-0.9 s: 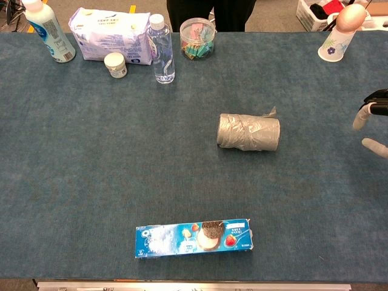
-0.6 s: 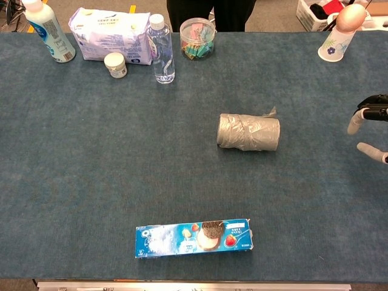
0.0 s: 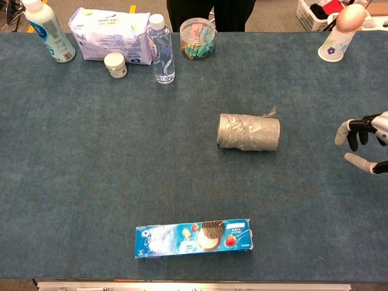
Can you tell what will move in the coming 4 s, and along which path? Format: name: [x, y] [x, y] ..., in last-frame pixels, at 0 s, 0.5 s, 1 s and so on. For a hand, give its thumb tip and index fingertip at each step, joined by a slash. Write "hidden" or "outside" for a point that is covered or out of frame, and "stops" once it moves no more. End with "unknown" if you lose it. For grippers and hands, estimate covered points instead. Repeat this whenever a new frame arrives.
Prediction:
five-fingered robot hand: [346, 156]/[338, 143] [317, 130]/[296, 138] [288, 120]/[271, 128] [287, 115]/[271, 124] [285, 113]/[269, 122] [284, 115]/[269, 124] [286, 116]/[271, 126] [286, 116]/[270, 125] [313, 120]/[297, 108]

